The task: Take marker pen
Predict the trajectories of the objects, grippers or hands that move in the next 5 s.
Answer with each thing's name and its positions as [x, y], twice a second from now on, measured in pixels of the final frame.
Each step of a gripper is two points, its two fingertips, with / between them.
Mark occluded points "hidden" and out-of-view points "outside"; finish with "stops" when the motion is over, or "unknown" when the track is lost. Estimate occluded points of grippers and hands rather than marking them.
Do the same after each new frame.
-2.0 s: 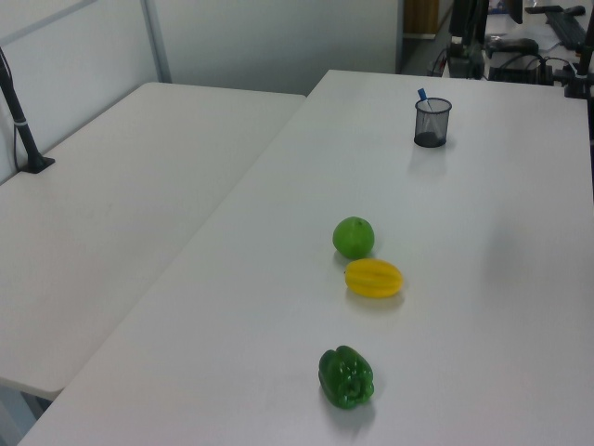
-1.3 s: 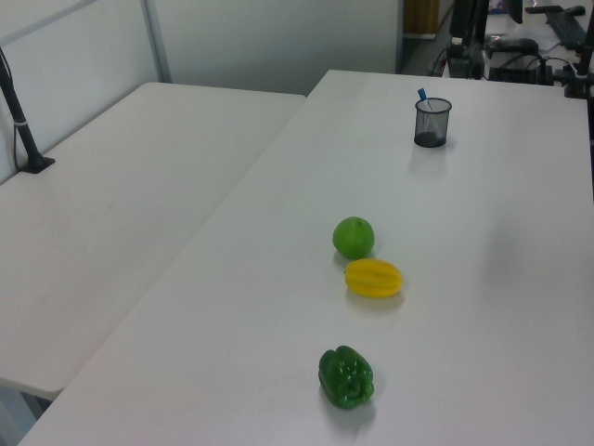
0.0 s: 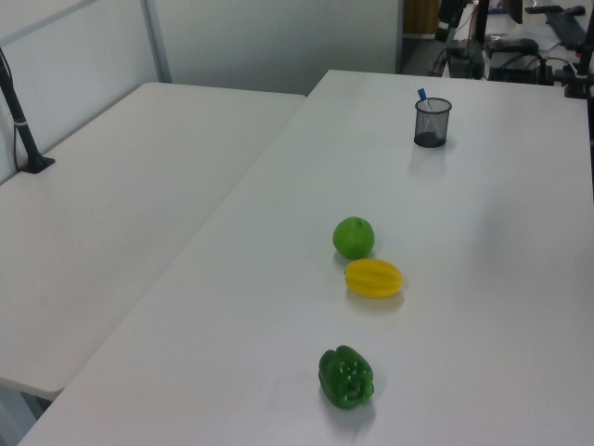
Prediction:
white marker pen with blue cap: [430, 114] [430, 114] [430, 114] [430, 114] [430, 114] [430, 114] [430, 114] [430, 112] [430, 97] [437, 61] [437, 54]
gripper: [451, 26]/[439, 39] [446, 15]/[426, 28] [439, 38]/[412, 47] [436, 60]/[409, 70] [433, 81]/[410, 91] [427, 89]/[412, 96] [424, 93]/[415, 97] [422, 95]/[417, 97] [421, 76]/[416, 78] [428, 35]/[422, 37] [425, 27]/[420, 29]

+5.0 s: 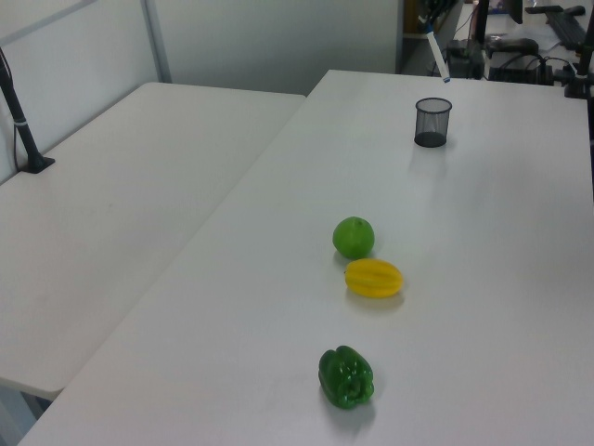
white marker pen with blue cap: [437, 54] [444, 54] [470, 82] [479, 163] [458, 211] [439, 240] [439, 246] [437, 250] stops
gripper: [425, 27]/[420, 29] [426, 29]/[421, 31] [442, 63]/[438, 65] [446, 149]/[445, 153] [424, 207]/[423, 211] [408, 230]/[406, 235] [405, 241]/[404, 246] [406, 239]/[402, 252] [405, 216]/[395, 240] [425, 141]/[412, 162] [491, 49]/[473, 61]

